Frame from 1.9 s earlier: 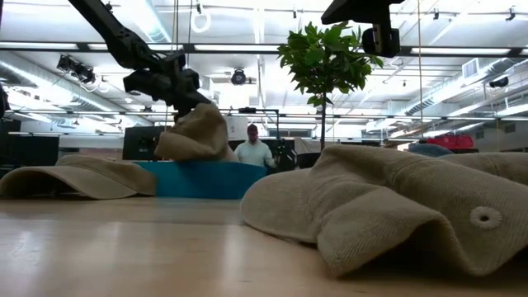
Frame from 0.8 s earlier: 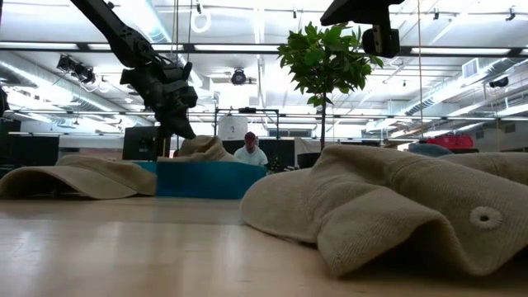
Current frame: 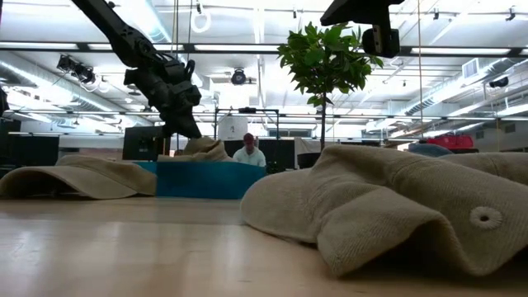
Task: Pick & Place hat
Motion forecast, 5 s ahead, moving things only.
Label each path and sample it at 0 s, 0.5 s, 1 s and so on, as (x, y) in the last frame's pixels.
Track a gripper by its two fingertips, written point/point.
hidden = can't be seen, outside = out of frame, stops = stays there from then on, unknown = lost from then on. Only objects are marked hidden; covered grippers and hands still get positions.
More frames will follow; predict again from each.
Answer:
tan baseball cap: (198, 159) (198, 150) (195, 163) (194, 168) (194, 168) (194, 170) (194, 172) hidden hidden hidden hidden
robot's left gripper: (199, 139)/(200, 136) (210, 128)/(212, 116) (214, 123)/(217, 109) (215, 99)/(214, 79) (179, 132)/(180, 121) (168, 143)/(171, 141) (163, 153)/(166, 154) (151, 139)/(155, 140) (174, 72)/(177, 61) (196, 53)/(197, 39) (205, 38)/(204, 22)
robot's right gripper: (326, 21)/(326, 22) (326, 21)/(326, 22) (326, 21)/(326, 22) (326, 21)/(326, 22) (326, 21)/(326, 22) (326, 21)/(326, 22) (326, 21)/(326, 22) (328, 20)/(328, 21) (350, 34)/(350, 35) outside outside

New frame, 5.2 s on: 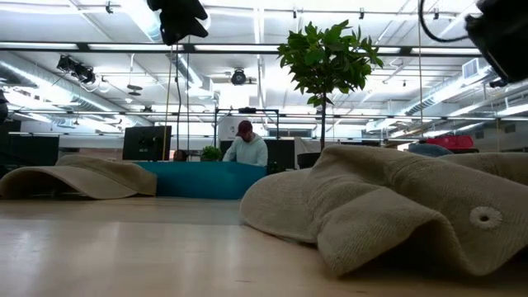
tan baseball cap: (398, 206) (398, 206) (397, 206) (396, 206) (384, 205) (364, 183) (348, 90) (335, 64) (322, 44) (320, 38) (327, 39)
robot's left gripper: (204, 35)/(203, 19) (210, 25)/(211, 7) outside outside outside outside outside outside outside outside outside
robot's right gripper: outside outside outside (517, 172)/outside (443, 175)/(481, 220) (478, 211)/(480, 214) (407, 19)/(407, 19) outside outside outside outside

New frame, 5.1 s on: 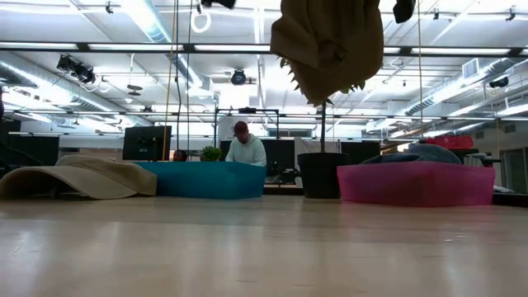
tan baseball cap: (328, 40) (328, 40) (326, 40) (324, 38) (317, 32) (302, 28) (286, 23) (233, 58) (208, 89) (207, 108) (207, 122)
robot's left gripper: outside outside outside outside outside outside outside outside (215, 51)/(215, 51) (213, 63)/(213, 63) (215, 82)/(215, 82)
robot's right gripper: outside outside outside outside outside outside outside outside outside/(335, 1) outside/(327, 18) outside/(327, 24)

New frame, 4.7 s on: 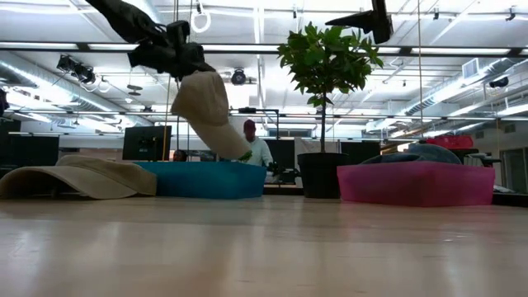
tan baseball cap: (208, 113) (206, 129) (202, 138) (198, 147) (190, 154) (187, 156) stops
robot's left gripper: (214, 71)/(214, 71) (217, 89)/(217, 89) (212, 104)/(212, 104) (200, 117)/(200, 117) (190, 137)/(190, 137) (189, 141)/(189, 141) (184, 145)/(184, 145) (190, 145)/(191, 144) (187, 148)/(193, 143) (183, 146)/(191, 141) (184, 114)/(194, 108)
robot's right gripper: outside/(326, 21) outside/(326, 24) outside/(324, 25) outside/(324, 31) outside/(324, 35) stops

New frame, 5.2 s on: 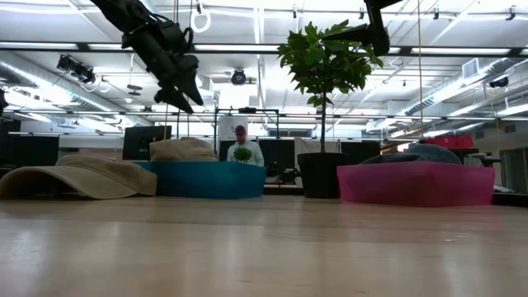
robot's left gripper: (193, 113)/(201, 104) (178, 153)/(188, 150) (181, 137)/(189, 134) (156, 123)/(162, 118) (121, 128)/(124, 122) (115, 142)/(120, 135) (97, 161)/(104, 156) (97, 166)/(105, 160) (89, 165)/(102, 160) (72, 159)/(84, 157) (68, 164)/(81, 161)

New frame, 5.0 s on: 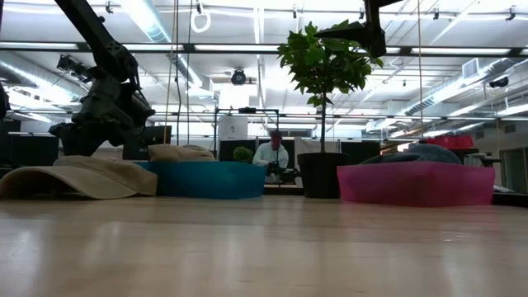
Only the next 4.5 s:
tan baseball cap: (81, 178) (81, 178) (78, 178) (90, 171) (101, 164) (113, 158) (143, 125) (169, 103) (188, 96) (204, 91)
robot's left gripper: (68, 164)/(81, 161) (87, 164)/(102, 161) (66, 181)/(83, 179) (65, 189)/(72, 188) (81, 163)/(81, 163) (112, 120)/(112, 120) (131, 88)/(131, 88) (173, 58)/(173, 58) (195, 53)/(195, 53) (213, 62)/(213, 62)

